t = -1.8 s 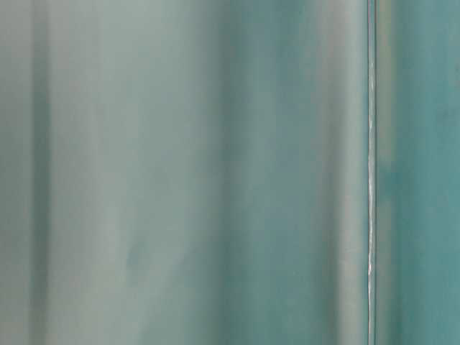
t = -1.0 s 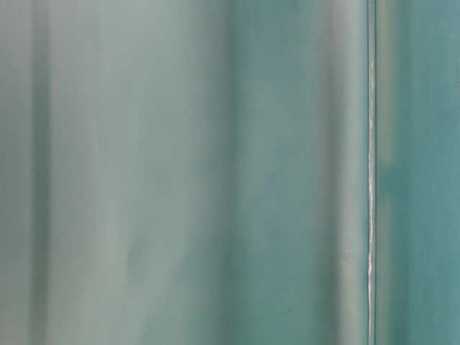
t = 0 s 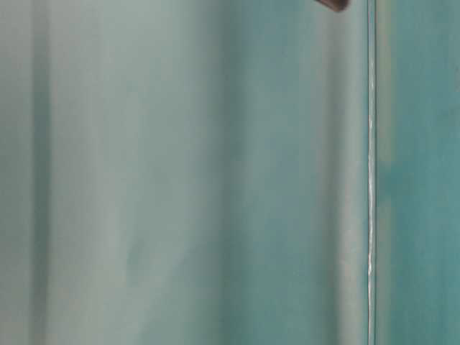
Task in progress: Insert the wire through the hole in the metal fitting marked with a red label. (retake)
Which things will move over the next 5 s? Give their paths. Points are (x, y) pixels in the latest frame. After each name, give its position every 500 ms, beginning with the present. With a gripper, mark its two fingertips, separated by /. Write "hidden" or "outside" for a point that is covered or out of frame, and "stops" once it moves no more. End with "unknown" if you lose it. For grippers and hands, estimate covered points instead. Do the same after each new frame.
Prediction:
white wire: hidden hidden hidden hidden hidden hidden hidden (440, 73) (402, 69) (374, 64) (372, 56)
right gripper: (341, 8)/(359, 0) (402, 32)/(422, 16) outside outside outside outside outside (433, 69)/(441, 60) (396, 61)/(404, 53) (368, 51)/(377, 43) (370, 28)/(380, 21)
left gripper: outside outside (392, 339)/(400, 344) (392, 339)/(400, 344) (392, 339)/(400, 344) (392, 339)/(400, 344) (392, 339)/(400, 344) (392, 339)/(400, 344) (387, 335)/(396, 340) (380, 331)/(390, 336) (387, 322)/(400, 326)

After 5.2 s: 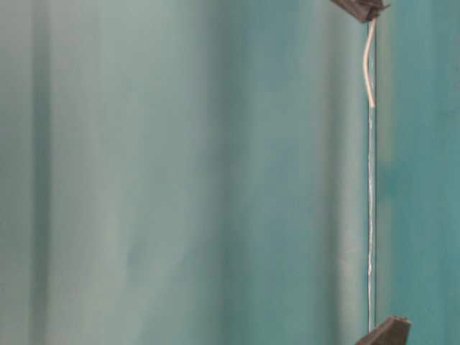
white wire: (367, 55) (442, 49) hidden hidden hidden hidden hidden hidden hidden hidden hidden
right gripper: (368, 19)/(378, 12) (439, 3)/(449, 0) outside outside outside outside outside outside outside outside outside
left gripper: (395, 318)/(409, 322) (447, 321)/(459, 324) outside outside outside outside outside outside outside outside outside

